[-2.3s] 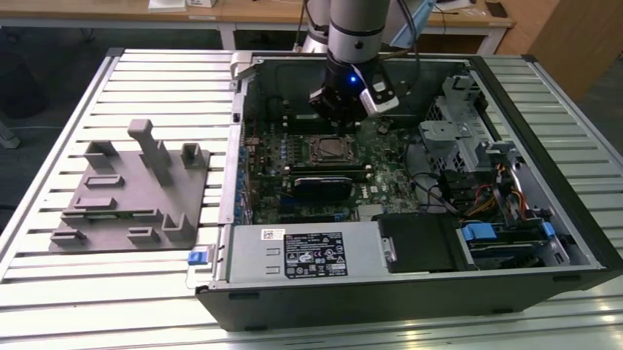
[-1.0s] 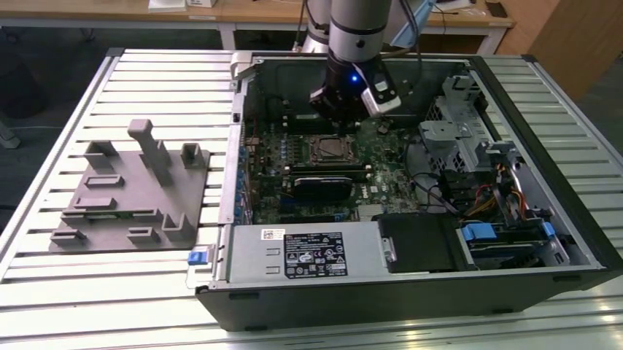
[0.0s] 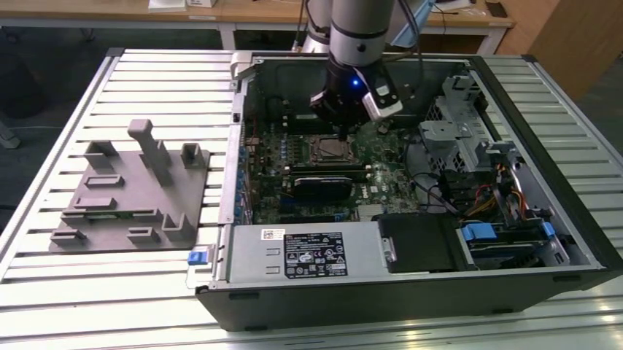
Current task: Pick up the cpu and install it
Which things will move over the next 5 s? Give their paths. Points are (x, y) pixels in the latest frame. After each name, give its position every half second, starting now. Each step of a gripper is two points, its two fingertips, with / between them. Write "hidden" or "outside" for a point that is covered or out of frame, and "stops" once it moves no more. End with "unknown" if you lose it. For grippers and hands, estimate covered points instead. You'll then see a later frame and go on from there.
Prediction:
gripper: (341, 141)/(341, 141) (342, 144)/(341, 144) (342, 144)/(341, 144) (342, 142)/(342, 142) (343, 144)/(342, 144) (343, 147)/(343, 147) (344, 151)/(344, 151) (343, 151)/(342, 151) (342, 152)/(341, 152) (336, 154)/(335, 154) (330, 155)/(329, 155)

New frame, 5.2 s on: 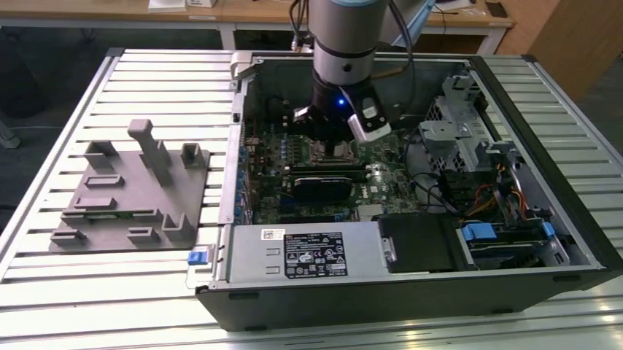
gripper: (328, 155)/(328, 155) (327, 157)/(326, 157) (326, 160)/(326, 160) (326, 160)/(325, 160) (324, 161)/(324, 161) (320, 162)/(320, 162) (317, 163)/(316, 163) (316, 163)/(315, 163) stops

